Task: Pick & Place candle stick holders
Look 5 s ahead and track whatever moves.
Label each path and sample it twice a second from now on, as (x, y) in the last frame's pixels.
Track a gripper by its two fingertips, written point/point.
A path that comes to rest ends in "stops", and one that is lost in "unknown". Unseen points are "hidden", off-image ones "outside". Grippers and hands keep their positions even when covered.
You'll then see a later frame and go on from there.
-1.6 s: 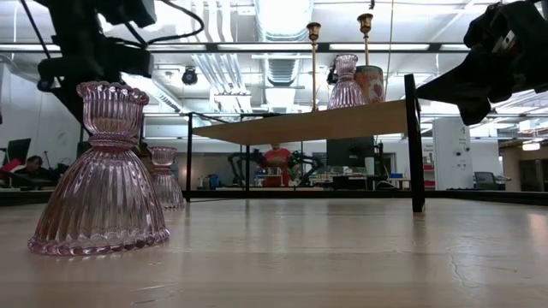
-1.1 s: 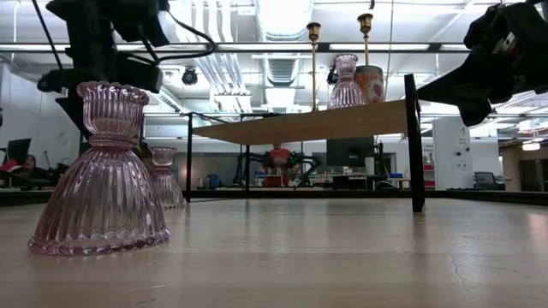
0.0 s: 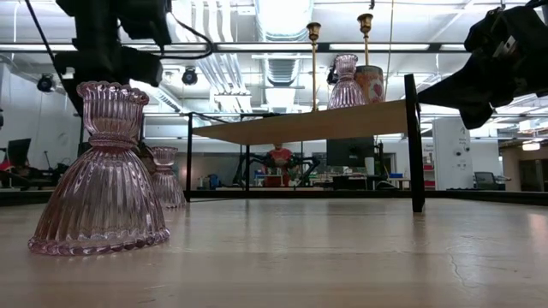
robot's left gripper: (123, 141)/(108, 136) (128, 147)/(114, 141) (126, 147)/(112, 139) (122, 146)/(108, 135) (123, 146)/(111, 132) (119, 146)/(112, 131) (120, 146)/(114, 131) (120, 145)/(107, 128) (123, 143)/(101, 125) (117, 142)/(87, 130) (122, 148)/(94, 139)

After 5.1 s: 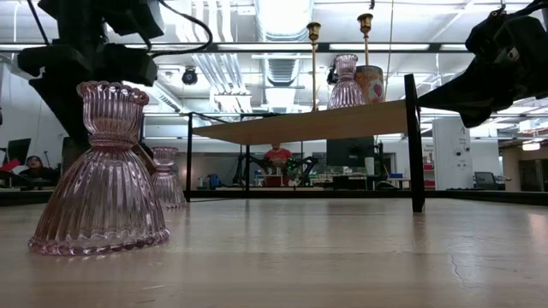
dark floral candle jar: (98, 177) (98, 177) (98, 177) (99, 177) (110, 127) (168, 75) (251, 75) (280, 90) (287, 94) (290, 95) (292, 96)
robot's left gripper: (120, 150)/(92, 142) (116, 161)/(89, 155) (121, 160)/(97, 154) (119, 161)/(99, 155) (129, 135)/(112, 125) (175, 69)/(169, 56) (251, 69)/(253, 62) (284, 87)/(289, 83) (287, 89)/(293, 86) (289, 90)/(293, 89) (297, 85)/(304, 84)

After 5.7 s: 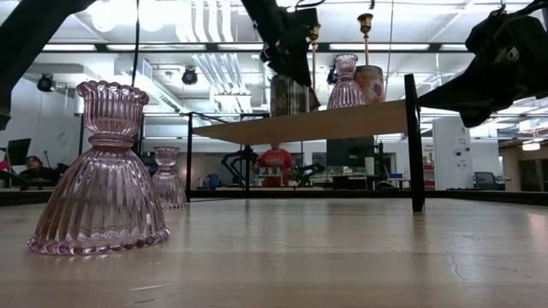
dark floral candle jar: (289, 98) (289, 98) (289, 98) (289, 98) (293, 98) (301, 98) (308, 96) (313, 95) stops
robot's left gripper: (295, 81)/(307, 82) (299, 70)/(307, 71) (267, 56)/(268, 60) (263, 89)/(261, 100) (266, 96)/(271, 107) (278, 95)/(284, 101) (290, 94)/(292, 94) (283, 94)/(283, 93) (254, 67)/(247, 52) (193, 69)/(170, 42) (166, 54)/(117, 25)

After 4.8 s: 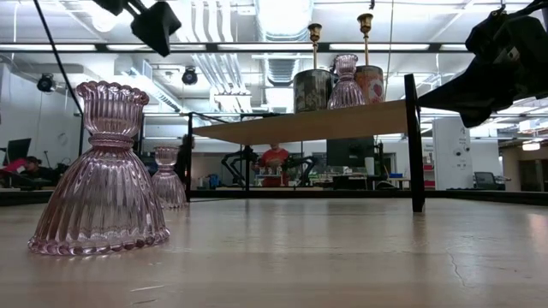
robot's left gripper: (171, 51)/(129, 16) (148, 39)/outside (114, 58)/outside (76, 25)/outside outside outside outside outside outside outside outside

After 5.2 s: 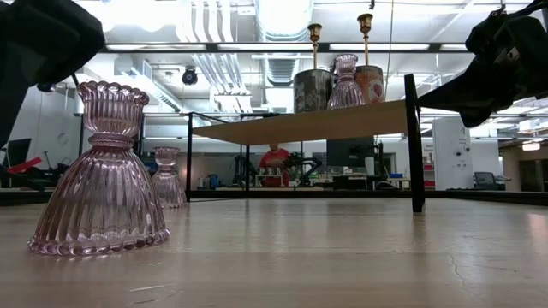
orange floral candle jar with tag: hidden hidden hidden hidden (0, 147) (0, 147) (0, 150) (0, 152) (0, 151) (0, 146) (15, 111)
robot's left gripper: outside (5, 128)/outside (11, 125)/outside (9, 113)/outside (28, 125)/outside (31, 125)/outside (31, 135)/outside (27, 159)/outside (16, 150)/outside (37, 143)/outside (60, 110)/outside

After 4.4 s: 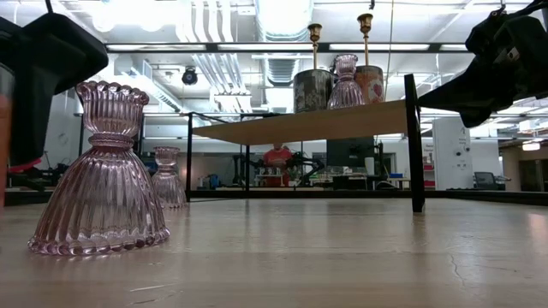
orange floral candle jar with tag: (0, 151) (2, 123) (67, 62) (154, 65) (216, 72) (238, 85) (261, 98) (263, 103) stops
robot's left gripper: (30, 144)/outside (56, 122)/outside (134, 76)/(94, 38) (199, 64)/(204, 45) (225, 67)/(244, 51) (252, 80)/(273, 69) (260, 100)/(282, 92) (266, 99)/(288, 91) (268, 88)/(290, 79) (225, 57)/(234, 43) (134, 1)/outside

